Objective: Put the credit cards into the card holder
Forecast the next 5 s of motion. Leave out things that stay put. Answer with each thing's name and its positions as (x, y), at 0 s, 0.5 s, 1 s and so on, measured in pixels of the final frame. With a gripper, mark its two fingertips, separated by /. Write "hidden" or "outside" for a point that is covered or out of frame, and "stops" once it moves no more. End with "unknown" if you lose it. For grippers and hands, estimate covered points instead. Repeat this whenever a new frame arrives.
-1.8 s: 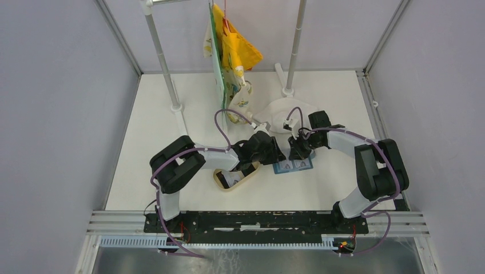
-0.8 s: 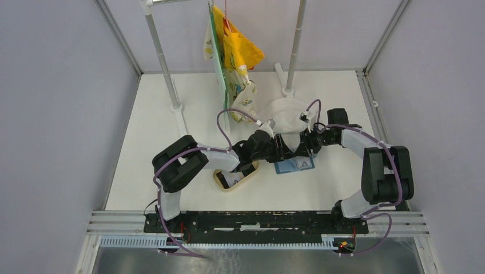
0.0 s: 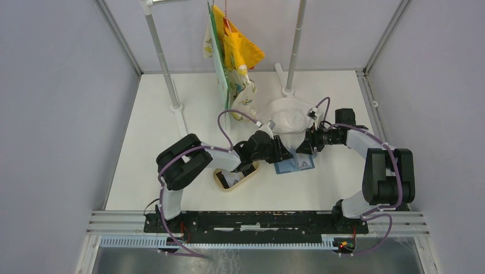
robot's left gripper: (288, 157)/(292, 156) (287, 158)/(292, 158) (288, 158)/(292, 157) (287, 158)/(291, 157) (281, 152)/(286, 152) (275, 148)/(280, 148) (275, 152)/(279, 152) (281, 155)/(285, 155) (283, 155)/(293, 156) (282, 154)/(293, 154) (282, 148)/(294, 146)

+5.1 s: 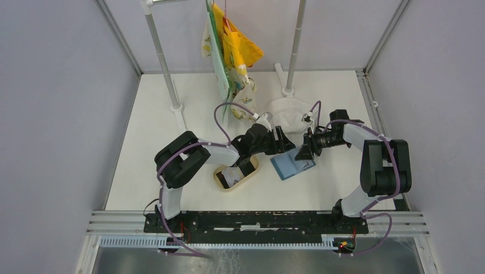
robot's left gripper: (283, 148)/(294, 146) (284, 149)/(295, 147) (281, 153)/(290, 151) (275, 154)/(283, 153) (274, 155)/(280, 154) (264, 139)/(269, 140) (236, 160)/(250, 158) (235, 167)/(248, 162) stops
robot's right gripper: (295, 158)/(298, 153) (295, 158)/(298, 153) (295, 159)/(298, 153) (298, 154)/(303, 148) (300, 146)/(301, 144) (288, 164)/(288, 163) (286, 153)/(287, 150) stops

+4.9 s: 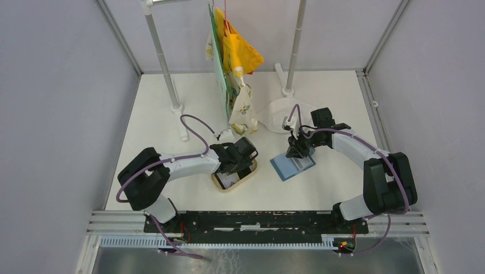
oval wooden tray: (234, 173) (236, 173) (236, 173) (236, 173) (237, 173) (239, 173) (239, 173) (239, 173) (242, 172) stops
robot's left gripper: (235, 168)/(247, 162) (238, 166)/(249, 160) (235, 165)/(247, 160) (237, 165)/(251, 159) (238, 164)/(250, 159) (245, 164)/(252, 160) (242, 166)/(251, 162) (241, 167)/(251, 163) (245, 166)/(254, 162) (249, 167)/(255, 164) (254, 166)/(258, 164)
robot's right gripper: (286, 155)/(287, 152) (286, 155)/(287, 152) (284, 156)/(285, 153) (281, 156)/(282, 152) (281, 156)/(282, 152) (281, 156)/(282, 152) (281, 156)/(282, 152) (281, 157)/(281, 153) (268, 168)/(269, 166) stops

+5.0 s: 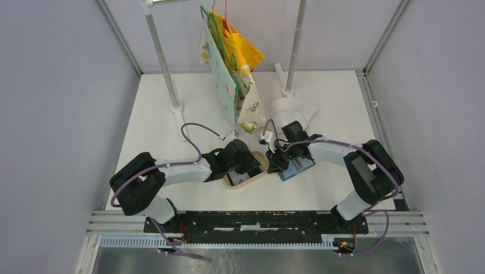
black credit card: (252, 169) (249, 169) (248, 169) (248, 169) (248, 170) (248, 170) (243, 174) (239, 177) (239, 178) stops
robot's left gripper: (255, 166)/(259, 164) (247, 165)/(253, 162) (223, 155)/(239, 152) (210, 169)/(224, 166) (216, 173)/(226, 171) (222, 173)/(223, 173) stops
robot's right gripper: (267, 172)/(268, 170) (268, 169)/(269, 166) (264, 156)/(266, 143) (248, 167)/(251, 155) (246, 166)/(256, 156) (245, 169)/(256, 160) (238, 177)/(245, 171) (237, 177)/(244, 170) (238, 179)/(245, 173) (235, 181)/(240, 177) (233, 178)/(236, 176)

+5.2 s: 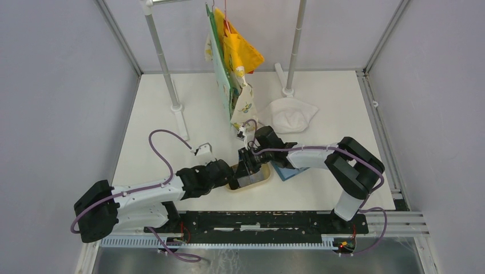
oval wooden tray: (248, 178) (249, 176) (246, 173) (243, 169) stops
black credit card: (235, 179) (239, 176) (237, 168) (239, 162) (246, 159) (256, 162) (266, 172) (264, 156) (260, 146) (260, 146) (269, 153)
robot's left gripper: (222, 175)/(222, 175) (224, 174)/(224, 174) (221, 173)/(221, 173) (218, 170)/(218, 170) (217, 168)/(227, 163) (227, 169)/(237, 172) (248, 173)/(253, 186) (246, 155)/(256, 170) (256, 144)/(261, 151) (261, 142)/(261, 142) (266, 155)/(266, 155)
robot's right gripper: (234, 177)/(236, 176) (235, 182)/(238, 180) (239, 174)/(239, 174) (243, 164)/(243, 164) (251, 162)/(251, 162) (261, 160)/(261, 160) (272, 173)/(272, 173) (268, 153)/(268, 153) (265, 148)/(265, 148) (268, 149)/(268, 140) (294, 144)/(302, 129)

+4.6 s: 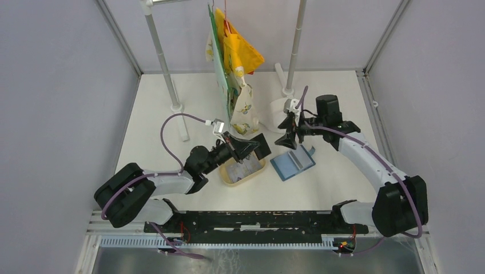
oval wooden tray: (242, 167) (242, 167) (242, 167) (242, 167) (242, 166) (242, 167) (242, 169) (241, 169) (237, 165) (224, 162) (226, 160)
black credit card: (260, 146) (273, 155) (282, 162) (287, 163) (288, 161) (288, 160) (288, 159) (281, 166) hidden hidden (277, 169)
robot's left gripper: (260, 143)/(260, 143) (271, 151)/(271, 151) (281, 158)/(281, 158) (287, 158)/(287, 158) (286, 156)/(286, 156) (287, 155)/(287, 155) (284, 156)/(284, 156) (279, 162)/(279, 162) (260, 162)/(260, 162) (249, 156)/(249, 156) (276, 163)/(276, 163)
robot's right gripper: (275, 142)/(278, 127) (298, 148)/(306, 134) (302, 159)/(308, 150) (308, 159)/(312, 155) stops

